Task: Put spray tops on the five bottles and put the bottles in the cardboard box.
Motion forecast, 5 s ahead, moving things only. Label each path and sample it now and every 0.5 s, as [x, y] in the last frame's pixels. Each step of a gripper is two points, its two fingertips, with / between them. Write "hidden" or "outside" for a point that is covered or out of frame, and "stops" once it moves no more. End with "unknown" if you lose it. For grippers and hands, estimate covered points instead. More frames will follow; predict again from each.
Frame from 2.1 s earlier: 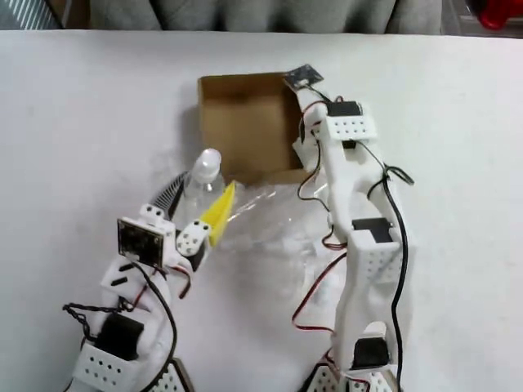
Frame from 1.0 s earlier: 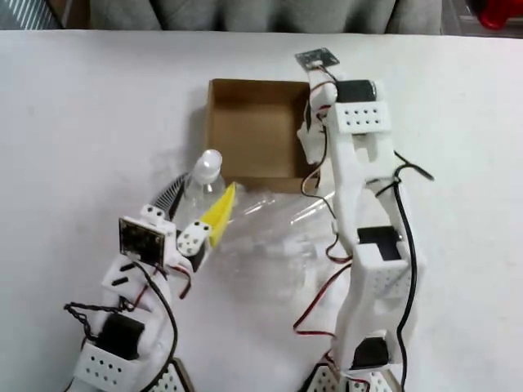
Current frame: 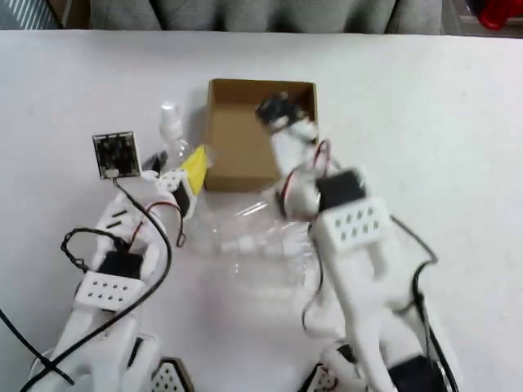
clear bottle with spray top: [177, 150] [172, 143] [175, 148] [180, 160] [179, 151] [176, 138] [199, 91] [217, 71] [225, 78] [227, 83] [228, 85]
left gripper: [166, 151]/[203, 145] [160, 146]/[198, 138] [165, 154]/[203, 148] [169, 157]/[210, 152] [166, 140]/[211, 137] [160, 120]/[209, 117] [183, 83]/[227, 80] [202, 67]/[243, 64] [211, 73]/[248, 70] [213, 77]/[253, 77] [211, 79]/[259, 82]
right gripper: [274, 171]/[284, 165] [210, 227]/[220, 219] [180, 240]/[188, 230] [185, 231]/[195, 222] [239, 205]/[249, 200] [304, 176]/[313, 176] [319, 171]/[328, 171] [319, 168]/[327, 169] stops

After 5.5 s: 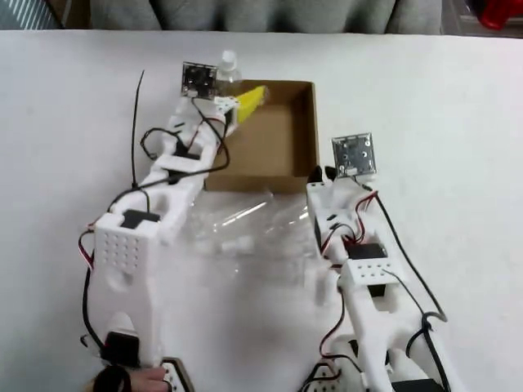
left gripper: [210, 81]/[266, 87] [207, 84]/[265, 92] [201, 87]/[263, 98] [184, 99]/[247, 118] [155, 119]/[223, 141] [138, 133]/[178, 143] [134, 155]/[160, 155] [129, 161]/[152, 158] [123, 163]/[144, 158] [120, 164]/[140, 158] [104, 164]/[124, 156]
right gripper: [318, 166]/[326, 167] [318, 166]/[326, 167] [318, 166]/[326, 167] [318, 166]/[326, 167] [318, 166]/[326, 167] [318, 166]/[326, 167] [309, 170]/[318, 172] [313, 195]/[321, 194] [320, 225]/[328, 220] [321, 238]/[331, 231] [342, 250]/[353, 244]

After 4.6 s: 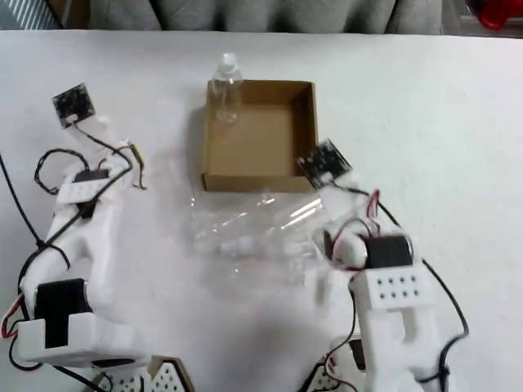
clear plastic bottle: [177, 185] [177, 185] [177, 185] [177, 185] [177, 185] [154, 213] [147, 222] [145, 224] stops
left gripper: [119, 164]/[140, 158] [100, 164]/[120, 155] [117, 160]/[143, 161] [174, 133]/[199, 139] [171, 147]/[194, 152] [131, 175]/[153, 182] [124, 192]/[139, 216] [126, 206]/[135, 249] [131, 215]/[135, 275] [145, 208]/[151, 269] [153, 206]/[158, 265]
right gripper: [320, 238]/[331, 232] [347, 253]/[358, 247] [378, 274]/[391, 274] stops

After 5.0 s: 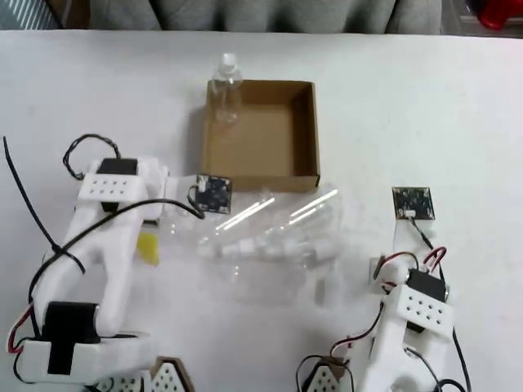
clear plastic bottle: [144, 225] [144, 225] [149, 227] [156, 231] [154, 240] [153, 247] [152, 245] [152, 240] [150, 237] [142, 237] [136, 236]
left gripper: [153, 206]/[158, 265] [158, 205]/[164, 264] [163, 208]/[168, 259] [162, 214]/[170, 252] [153, 220]/[178, 247] [145, 224]/[187, 242] [142, 219]/[198, 235] [141, 207]/[192, 224] [145, 206]/[185, 224] [135, 206]/[173, 222] [128, 206]/[165, 222]

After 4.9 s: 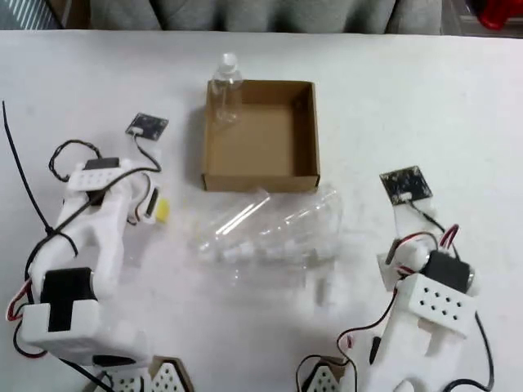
white spray top: [328, 284] [328, 284] hidden hidden hidden hidden hidden [441, 258] stops
right gripper: [388, 275]/[400, 272] [347, 294]/[358, 287] [331, 294]/[342, 288] [319, 295]/[330, 289] [334, 290]/[346, 285] [410, 262]/[422, 257] [455, 266]/[464, 257] [460, 254]/[463, 243] [465, 258]/[473, 251] [463, 267]/[474, 269] [451, 278]/[461, 283]

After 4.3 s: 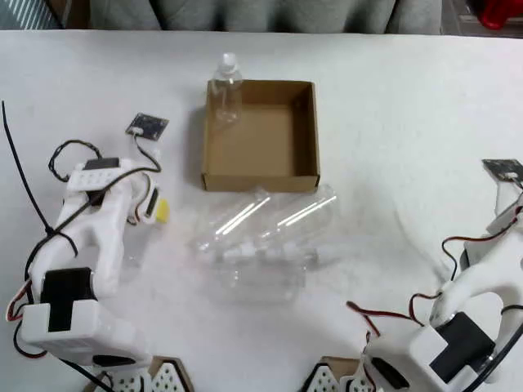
white spray top: [437, 258] [437, 258] [437, 258] [437, 258] [437, 258] [437, 258] [437, 258] [439, 265] [441, 273] [441, 273] [446, 274]
right gripper: [468, 263]/[480, 263] [456, 274]/[466, 277] [444, 285]/[453, 292] [447, 296]/[456, 305] [459, 303]/[467, 313] [463, 291]/[470, 302] [463, 270]/[471, 284] [472, 260]/[482, 275] [481, 255]/[492, 270] [478, 258]/[489, 275] [463, 262]/[475, 278]

